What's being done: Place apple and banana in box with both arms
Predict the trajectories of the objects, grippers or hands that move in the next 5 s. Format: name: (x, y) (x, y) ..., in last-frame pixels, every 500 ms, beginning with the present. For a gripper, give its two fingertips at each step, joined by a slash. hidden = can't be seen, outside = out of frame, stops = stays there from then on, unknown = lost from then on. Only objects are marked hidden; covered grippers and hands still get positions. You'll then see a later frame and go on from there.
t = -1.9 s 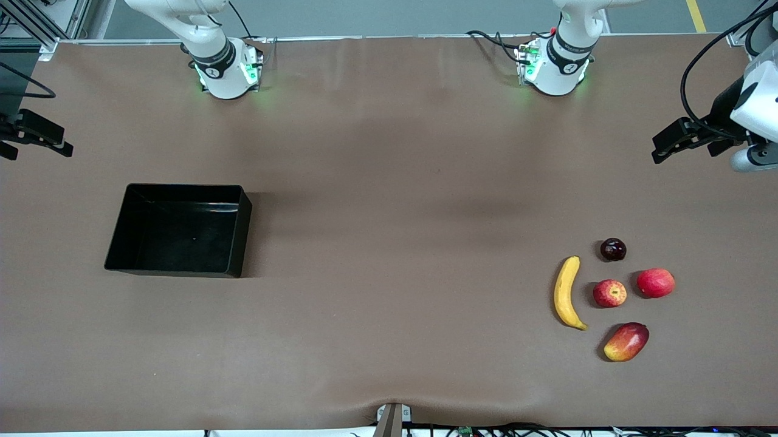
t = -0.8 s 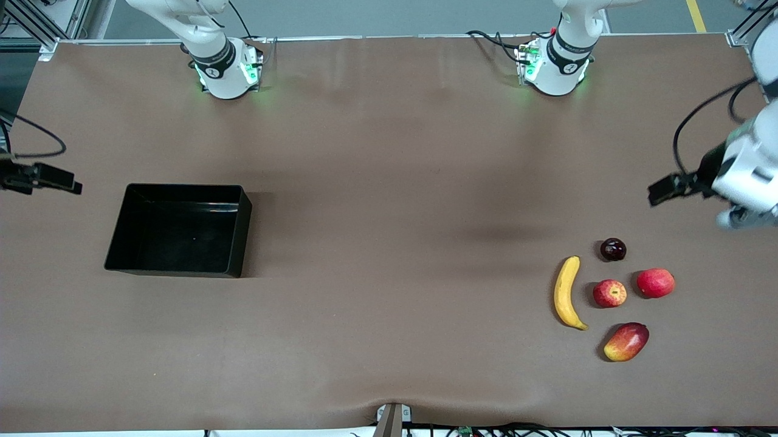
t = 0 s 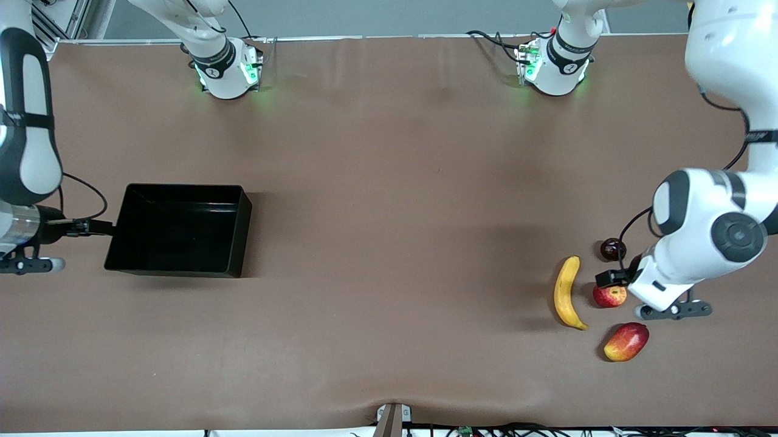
black box: (179, 229) (179, 229) (179, 229) (178, 225) (228, 226) (289, 226) (352, 224) (416, 223) (439, 222) stops
red-yellow apple: (609, 294) (609, 294) (609, 294) (607, 293) (614, 295) (609, 287) (589, 266) (569, 245) (517, 226) hidden hidden
robot's left gripper: (601, 285)/(640, 282) (596, 298)/(631, 295) (594, 296)/(629, 294) (593, 294)/(622, 293) (599, 299)/(624, 298) (612, 282)/(640, 280) (589, 262)/(616, 258) (564, 249)/(590, 244) (505, 224)/(529, 218) (464, 212)/(486, 206) (456, 217)/(477, 213)
robot's right gripper: (78, 233)/(114, 232) (94, 232)/(126, 230) (117, 229)/(127, 228) (115, 225)/(117, 224) (139, 229)/(141, 229) (230, 231)/(232, 231) (305, 225)/(307, 225) (367, 220)/(369, 220) (361, 229)/(379, 229) (265, 236)/(303, 238) (137, 215)/(176, 222)

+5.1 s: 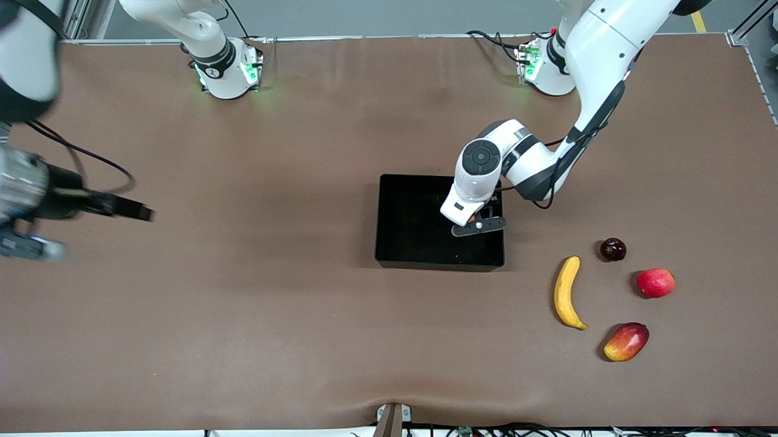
yellow banana: (566, 293) (566, 293) (566, 293) (566, 293) (566, 293) (568, 293) (566, 289) (531, 262) (462, 228) (424, 217) (421, 223)
robot's left gripper: (455, 216)/(476, 213) (451, 217)/(475, 212) (463, 227)/(497, 219) (546, 248)/(587, 247) (566, 283)/(596, 289) (553, 295)/(575, 300) (560, 297)/(572, 299) (525, 260)/(540, 263) (437, 220)/(451, 222) (405, 216)/(417, 218) (408, 223)/(419, 225)
robot's right gripper: (106, 207)/(147, 214) (37, 154)/(83, 162) (39, 151)/(84, 158) (36, 152)/(81, 158) (23, 154)/(68, 157) stops

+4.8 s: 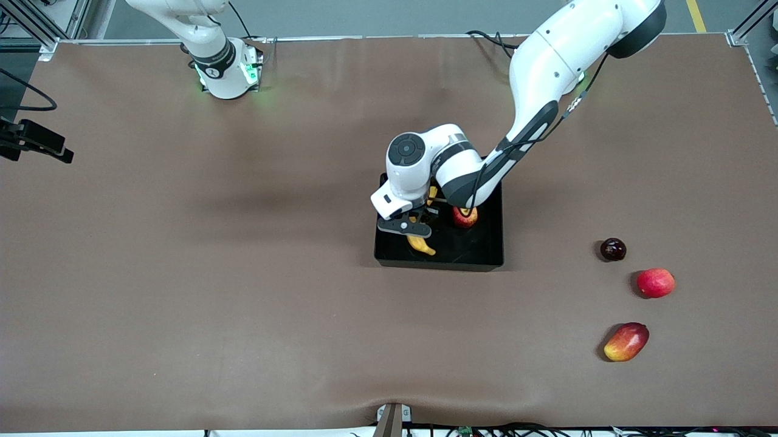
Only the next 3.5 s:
robot's left gripper: (406, 221)/(418, 223) (406, 229)/(423, 231) (425, 248)/(462, 247) (545, 236)/(592, 226) (613, 211)/(665, 200) (659, 183)/(710, 175) (661, 156)/(713, 152) (658, 149)/(711, 147)

